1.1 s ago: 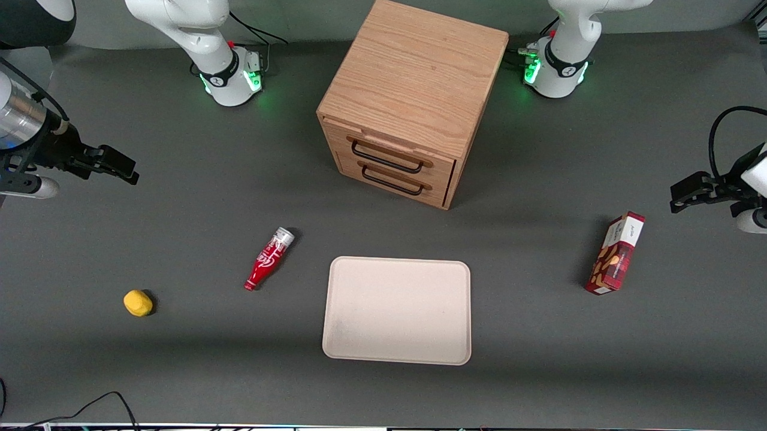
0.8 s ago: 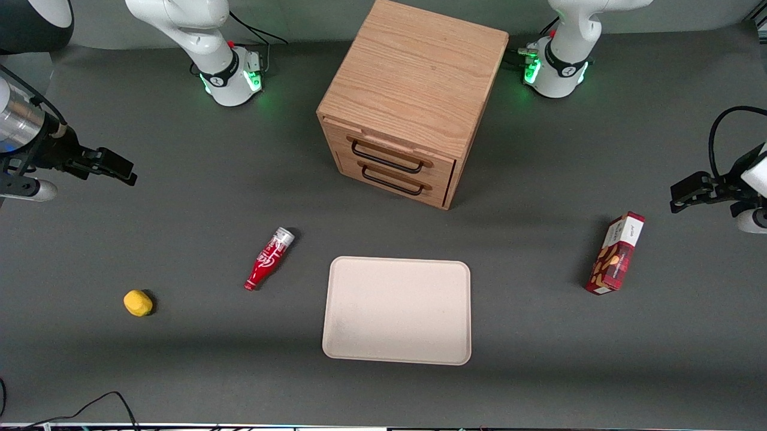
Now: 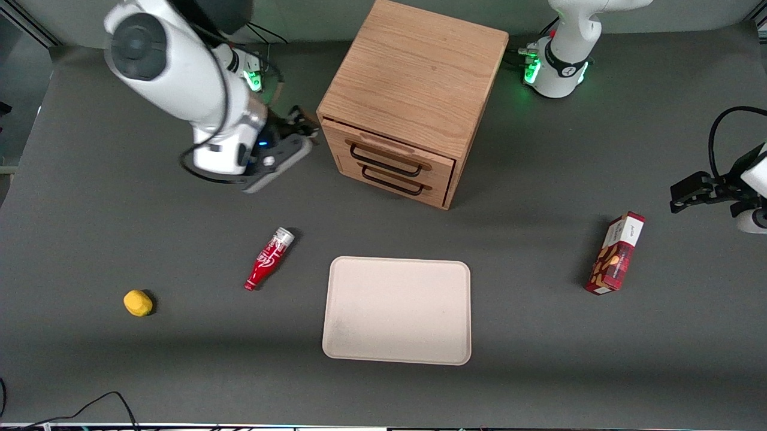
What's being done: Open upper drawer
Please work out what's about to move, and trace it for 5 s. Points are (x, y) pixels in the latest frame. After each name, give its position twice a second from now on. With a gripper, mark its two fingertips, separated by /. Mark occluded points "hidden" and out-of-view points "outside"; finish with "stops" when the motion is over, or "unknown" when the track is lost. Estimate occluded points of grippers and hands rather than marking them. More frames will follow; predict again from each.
upper wooden drawer with black handle: (406, 105) (406, 105) (406, 105) (405, 109) (403, 114) (395, 131) (387, 149) (380, 166) (376, 175) (372, 183) (368, 192)
gripper: (282, 169)/(317, 142) (339, 183)/(364, 151) (362, 190)/(384, 158) (365, 198)/(386, 166) (362, 204)/(383, 172) (347, 221)/(369, 190) (338, 242)/(363, 212) (328, 260)/(355, 230) (317, 272)/(345, 243) (311, 281)/(340, 252) (310, 283)/(339, 254)

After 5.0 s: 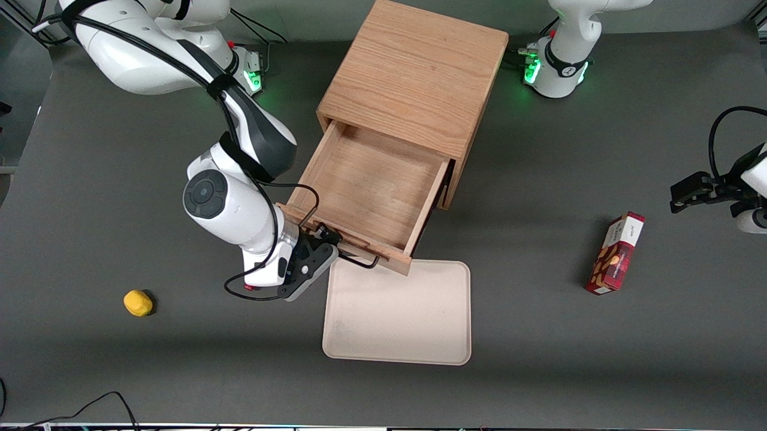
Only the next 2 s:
gripper: (310, 282)/(339, 254) (311, 281)/(340, 253) (306, 276)/(333, 246) (273, 277)/(303, 245) (113, 238)/(155, 219)

